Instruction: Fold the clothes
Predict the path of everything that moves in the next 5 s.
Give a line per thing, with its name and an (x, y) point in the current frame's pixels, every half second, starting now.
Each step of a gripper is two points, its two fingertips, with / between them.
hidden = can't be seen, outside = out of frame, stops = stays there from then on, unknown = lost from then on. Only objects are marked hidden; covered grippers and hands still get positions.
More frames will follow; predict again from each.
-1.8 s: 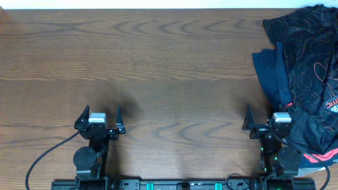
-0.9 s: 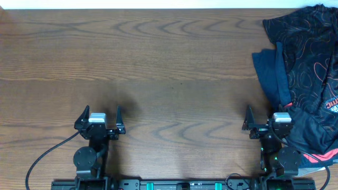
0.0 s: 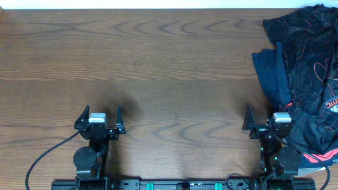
black patterned jersey: (311, 77) (311, 77) (310, 77) (310, 77) (309, 77) (309, 68) (303, 64) (289, 65) (283, 66) (282, 65) (281, 63)
red printed T-shirt: (316, 92) (316, 92) (316, 92) (316, 92) (316, 92) (316, 89) (312, 83) (305, 77) (302, 78) stops
robot's left gripper: (90, 107)/(118, 107) (90, 107)/(118, 107) (92, 108)/(119, 107) (95, 106)/(122, 105) (99, 107)/(125, 105) stops
robot's right gripper: (249, 106)/(278, 105) (249, 106)/(278, 105) (249, 106)/(278, 107) (263, 102)/(294, 109) (275, 112)/(300, 123) (288, 121)/(289, 121) (283, 98)/(283, 98) (215, 102)/(217, 101) (203, 106)/(216, 101) (204, 106)/(216, 103) (204, 89)/(204, 89)

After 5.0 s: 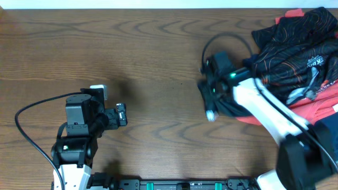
black patterned jersey: (281, 63) (256, 69) (244, 72) (241, 73) (238, 74) (213, 75) (174, 76) (149, 76) (148, 75) (148, 76) (143, 80)
robot's left gripper: (99, 107)/(125, 105) (99, 107)/(125, 105) (99, 107)/(125, 105) (114, 107)/(136, 100) (146, 105)/(163, 98) (132, 87)/(133, 87) (77, 83)/(91, 66) (139, 102)/(156, 90) (152, 103)/(153, 102) (143, 109)/(153, 102) (134, 118)/(141, 112)
robot's right gripper: (204, 89)/(204, 89) (156, 105)/(156, 105) (139, 105)/(156, 87) (207, 85)/(233, 79) (221, 87)/(248, 84) (221, 89)/(249, 86) (223, 89)/(250, 87) (223, 90)/(250, 88) (223, 92)/(251, 90) stops

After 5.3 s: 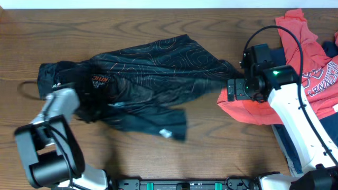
black patterned jersey: (140, 82) (143, 84) (143, 84) (143, 84) (139, 83) (137, 83) (134, 83) stops
robot's left gripper: (101, 114)/(106, 107) (85, 116)/(93, 101) (121, 136)/(135, 123) (130, 134)/(137, 127) (116, 125)/(117, 125) (83, 124)/(83, 123) stops
robot's right gripper: (231, 93)/(259, 92) (237, 93)/(265, 94) (239, 93)/(267, 94) (239, 93)/(267, 95) (244, 93)/(262, 94) (238, 99)/(239, 99) (255, 108)/(258, 109) (239, 93)/(260, 98) (206, 100)/(225, 105) (201, 96)/(216, 105) (206, 95)/(216, 102)

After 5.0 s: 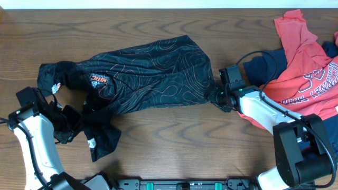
black patterned jersey: (133, 83) (133, 83) (136, 80) (147, 73) (160, 68) (164, 66) (167, 36) (168, 42) (169, 59) (169, 75) (166, 73)
robot's left gripper: (84, 125)/(84, 125) (84, 125)/(84, 125) (88, 121)/(88, 121) (74, 76)/(75, 76) (43, 40)/(43, 39) (59, 30)/(60, 30) outside outside (88, 70)/(88, 70) (97, 124)/(97, 123) (92, 122)/(92, 122)
robot's right gripper: (206, 95)/(216, 102) (207, 93)/(211, 96) (223, 102)/(223, 102) (259, 53)/(259, 53) (295, 20)/(295, 20) (273, 21)/(273, 21) outside outside (266, 65)/(266, 65) (255, 115)/(255, 115) (257, 107)/(257, 107)

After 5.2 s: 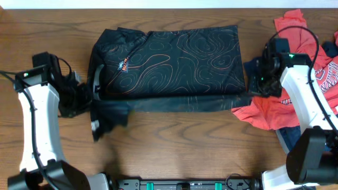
black patterned jersey: (165, 72) (164, 70) (164, 70) (164, 70) (164, 70) (164, 70) (164, 70) (164, 69) (164, 69) (164, 69) (159, 78)
robot's left gripper: (93, 105)/(93, 105) (100, 88)/(100, 88) (90, 86)/(106, 76) (109, 99)/(125, 92) (119, 103)/(134, 101) (120, 111)/(132, 110) (128, 105)/(129, 105) (124, 77)/(138, 75) (85, 101)/(103, 93) (94, 110)/(106, 103) (90, 121)/(90, 120)
robot's right gripper: (253, 92)/(253, 92) (245, 72)/(245, 72) (234, 62)/(246, 65) (233, 85)/(245, 87) (234, 90)/(244, 92) (235, 90)/(244, 92) (234, 90)/(244, 93) (234, 90)/(245, 93) (234, 91)/(245, 93) (234, 92)/(245, 94) (237, 102)/(239, 102)

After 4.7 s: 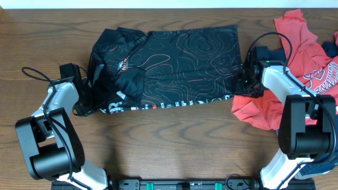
black patterned jersey: (164, 70) (155, 83) (152, 90) stops
robot's left gripper: (100, 107)/(100, 107) (86, 124)/(87, 124) (81, 130)/(82, 129) (57, 95)/(78, 79) (83, 57)/(104, 49) (86, 51)/(106, 47) (93, 49)/(109, 47) (105, 49)/(107, 49) (103, 53)/(105, 53) (101, 53)/(102, 52) (102, 55)/(102, 54)
robot's right gripper: (235, 92)/(245, 94) (235, 109)/(236, 110) (232, 120)/(233, 120) (228, 90)/(244, 94) (228, 91)/(245, 95) (228, 91)/(245, 95) (228, 87)/(244, 91) (229, 86)/(242, 89) (225, 76)/(238, 78) (217, 55)/(230, 57) (219, 47)/(231, 50)

